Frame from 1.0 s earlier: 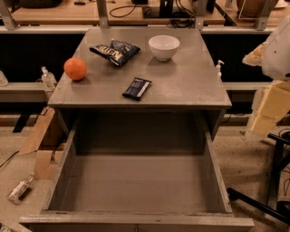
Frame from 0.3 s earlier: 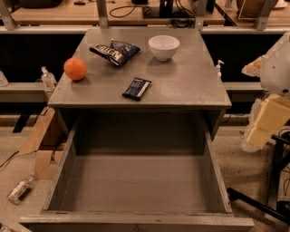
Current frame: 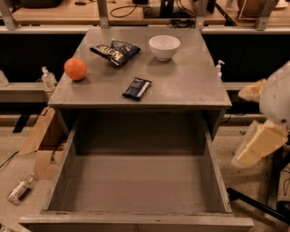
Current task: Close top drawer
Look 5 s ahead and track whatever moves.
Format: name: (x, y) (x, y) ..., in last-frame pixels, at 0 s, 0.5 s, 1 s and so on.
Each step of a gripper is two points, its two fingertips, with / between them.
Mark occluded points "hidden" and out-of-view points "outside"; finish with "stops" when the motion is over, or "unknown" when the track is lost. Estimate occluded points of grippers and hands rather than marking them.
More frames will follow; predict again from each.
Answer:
gray top drawer: (138, 176) (138, 176) (138, 176) (138, 176) (138, 176) (138, 176) (138, 176) (138, 174) (139, 169) (139, 162) (139, 157)
robot gripper with yellow fingers: (239, 94)/(235, 163) (231, 148)/(225, 184) (226, 209)/(226, 216) outside outside outside outside outside (174, 228)/(175, 230) (171, 221)/(171, 227) (165, 203)/(165, 207)

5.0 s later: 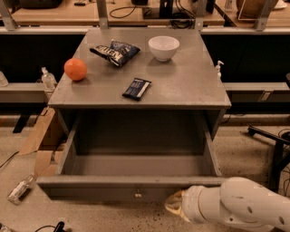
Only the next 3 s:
gray top drawer: (139, 157) (139, 153) (139, 147) (139, 144) (139, 143) (140, 139) (140, 135)
robot gripper with yellow fingers: (165, 203)/(165, 207) (163, 193)/(163, 197) (162, 185)/(161, 189) (161, 173)/(160, 177) (161, 170)/(160, 174) (162, 165)/(161, 169) (164, 159)/(163, 163)

